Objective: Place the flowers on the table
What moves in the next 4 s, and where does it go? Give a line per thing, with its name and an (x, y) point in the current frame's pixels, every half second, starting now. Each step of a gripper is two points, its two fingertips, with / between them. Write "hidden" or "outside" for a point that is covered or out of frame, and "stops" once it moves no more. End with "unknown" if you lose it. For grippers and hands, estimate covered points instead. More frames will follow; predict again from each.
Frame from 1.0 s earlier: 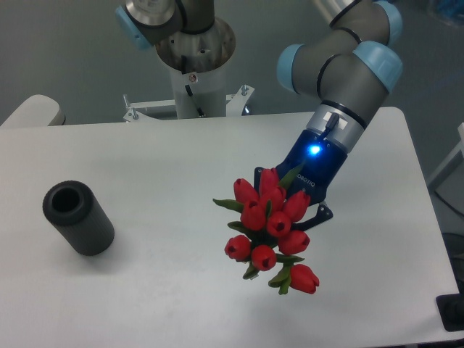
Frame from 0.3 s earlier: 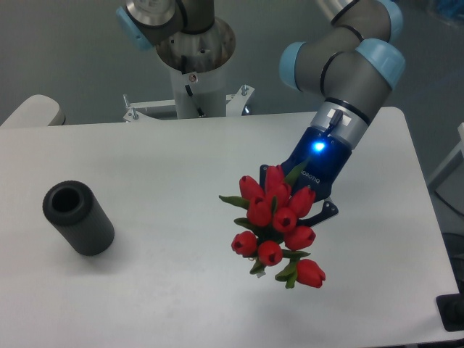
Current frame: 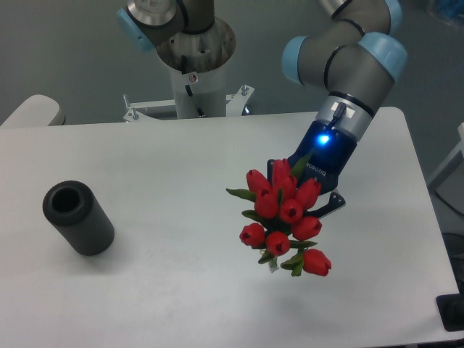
red tulip bouquet: (283, 217) (291, 215) (287, 215) (278, 204) (265, 196) (252, 202) (249, 204) (247, 198) (246, 196)
gripper: (282, 238)/(268, 229) (302, 230)/(288, 223) (307, 218)/(296, 211) (302, 204)/(294, 197) (287, 193)/(282, 184) (269, 200)/(265, 191) (279, 212)/(266, 184) (315, 223)/(294, 193) (317, 250)/(286, 220)

